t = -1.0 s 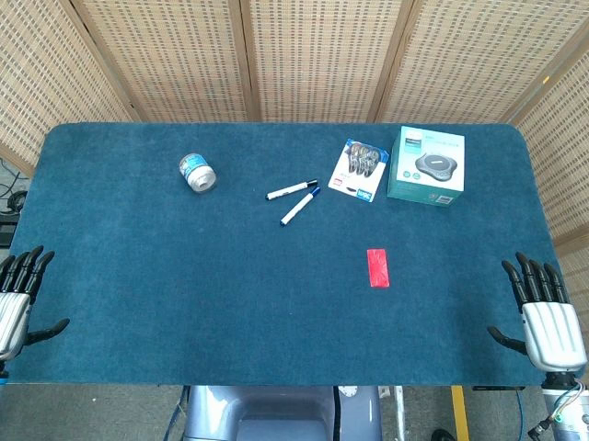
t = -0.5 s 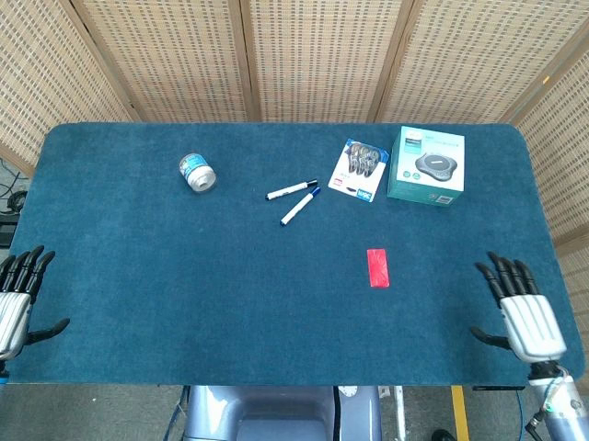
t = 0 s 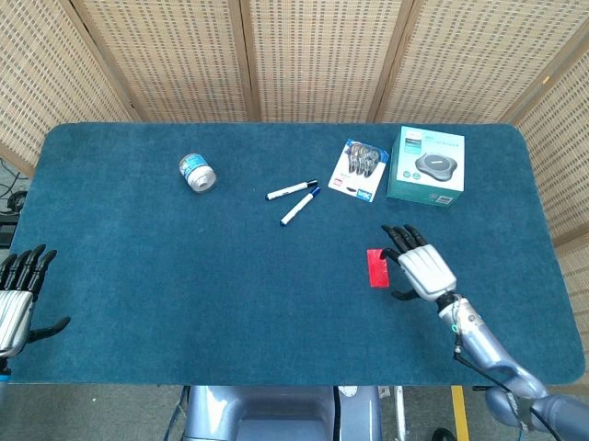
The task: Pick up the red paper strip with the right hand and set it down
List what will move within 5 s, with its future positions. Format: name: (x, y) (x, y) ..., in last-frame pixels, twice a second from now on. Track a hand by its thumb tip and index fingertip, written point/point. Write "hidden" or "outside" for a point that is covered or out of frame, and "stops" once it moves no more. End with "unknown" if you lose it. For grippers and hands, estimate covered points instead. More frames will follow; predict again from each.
right hand: (392, 294)/(381, 256) (377, 290)/(365, 259) (375, 290)/(363, 259) (375, 289)/(364, 257) (375, 262)/(364, 237) (377, 277)/(363, 242) (376, 287)/(368, 263) (376, 287)/(370, 270) (378, 287)/(372, 273) stops

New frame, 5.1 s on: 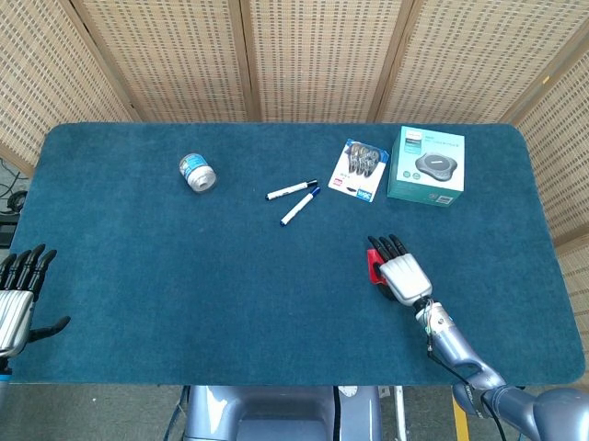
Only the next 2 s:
red paper strip: (378, 266) (377, 264) (375, 255) (386, 216) (417, 249)
right hand: (378, 283)/(377, 274) (377, 276)/(377, 271) (374, 252)/(372, 245) (389, 215)/(388, 184) (423, 248)/(426, 192)

